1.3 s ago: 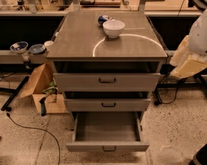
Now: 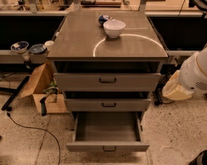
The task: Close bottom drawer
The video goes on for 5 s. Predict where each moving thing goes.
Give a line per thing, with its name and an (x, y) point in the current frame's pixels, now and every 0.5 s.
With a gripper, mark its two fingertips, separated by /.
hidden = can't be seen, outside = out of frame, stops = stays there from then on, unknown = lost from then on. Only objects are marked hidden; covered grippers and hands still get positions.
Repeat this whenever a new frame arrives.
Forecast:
robot gripper with yellow fingers: (163, 92)/(164, 95) (157, 104)/(159, 108) (152, 117)/(154, 122) (147, 127)/(150, 131) (145, 132)/(147, 136) (143, 137)/(145, 141) (143, 142)/(144, 146) (142, 145)/(144, 149) (142, 149)/(143, 152) (141, 154)/(142, 157) (138, 156)/(140, 159)

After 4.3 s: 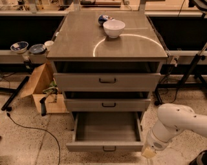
robot gripper with yellow fingers: (141, 151)/(143, 155) (139, 156)/(141, 159) (136, 156)/(137, 159) (131, 156)/(132, 159) (131, 157)/(132, 160) (131, 157)/(132, 160) (131, 158)/(132, 160) (130, 158)/(132, 160) (129, 157)/(130, 160) (127, 156)/(128, 159) (125, 156)/(127, 159)

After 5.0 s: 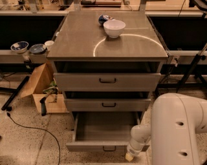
grey drawer with black handle: (108, 131) (108, 131) (108, 131) (108, 131) (108, 131) (108, 131) (108, 131) (108, 131) (108, 130) (108, 129) (107, 127)
robot gripper with yellow fingers: (125, 156)/(127, 159) (125, 156)/(126, 159) (124, 156)/(125, 159) (123, 149)/(124, 152) (123, 147)/(124, 149) (124, 152)/(125, 155) (125, 156)/(126, 159) (123, 155)/(125, 158) (123, 152)/(124, 155) (123, 148)/(124, 150) (122, 143)/(124, 146)

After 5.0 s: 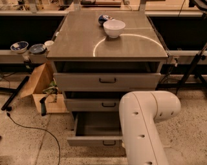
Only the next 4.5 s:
grey drawer with black handle: (107, 127) (107, 124) (107, 119) (107, 119) (107, 118) (107, 116) (107, 114) stops
robot gripper with yellow fingers: (122, 143)/(124, 146) (123, 139)/(124, 141) (123, 134)/(124, 137) (123, 133)/(125, 135) (123, 130)/(125, 133) (122, 128)/(124, 130) (122, 125)/(123, 127) (122, 124)/(123, 126) stops

